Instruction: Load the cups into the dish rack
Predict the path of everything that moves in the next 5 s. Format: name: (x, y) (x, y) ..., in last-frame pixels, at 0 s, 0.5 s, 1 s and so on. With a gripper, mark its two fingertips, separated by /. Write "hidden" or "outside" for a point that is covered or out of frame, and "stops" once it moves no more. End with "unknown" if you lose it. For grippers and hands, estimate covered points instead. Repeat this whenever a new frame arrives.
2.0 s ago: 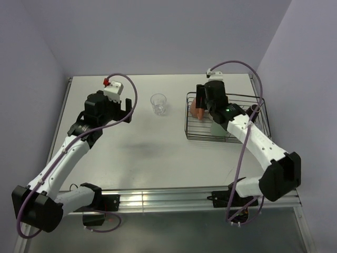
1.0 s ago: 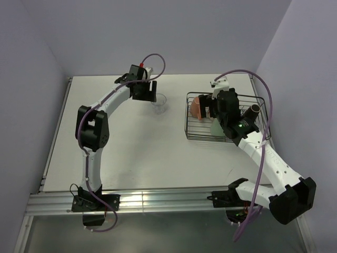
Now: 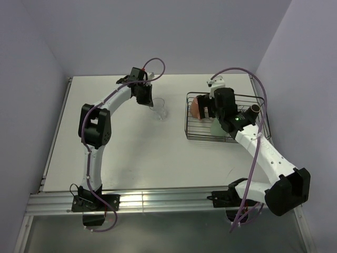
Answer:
clear glass cup: (158, 109) (136, 82) (128, 96) (129, 113) (132, 126) (133, 128) (134, 128) (134, 128) (135, 128) (136, 127) (162, 99)
robot's left gripper: (152, 105)/(152, 105) (128, 76)/(128, 76) (119, 93)/(119, 93) (122, 118)/(122, 118) (125, 128)/(125, 129) (126, 129)/(126, 129) (127, 129)/(128, 130) (128, 130)/(128, 130) (127, 130)/(128, 131) (124, 125)/(132, 134) (122, 123)/(131, 134)
robot's right gripper: (202, 108)/(221, 103) (198, 94)/(216, 89) (176, 97)/(186, 94) (163, 101)/(167, 106) (146, 110)/(148, 116) (140, 113)/(141, 118) (137, 117)/(138, 121) (136, 123)/(137, 126) (137, 124)/(137, 126) (140, 122)/(140, 123) (166, 96)/(170, 95)

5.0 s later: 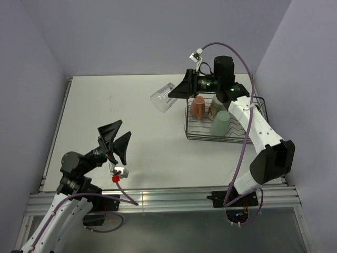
clear glass cup: (164, 98) (188, 103) (199, 110) (201, 112) (199, 115) (199, 118) (199, 121) (199, 124) stops
robot's left gripper: (122, 121)/(131, 132) (113, 98)/(127, 115) (112, 87)/(131, 98) (115, 98)/(133, 103) (116, 100)/(134, 103) stops
robot's right gripper: (168, 95)/(172, 94) (189, 104)/(199, 96) (199, 111)/(211, 104) (198, 113)/(210, 106) (196, 117)/(207, 110) (195, 120)/(207, 114) (195, 123)/(206, 117) (194, 126)/(205, 120) stops

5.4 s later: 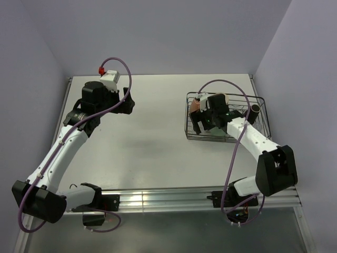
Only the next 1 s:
robot's right gripper: (194, 129)/(208, 122) (192, 117)/(208, 109) (198, 107)/(216, 100)

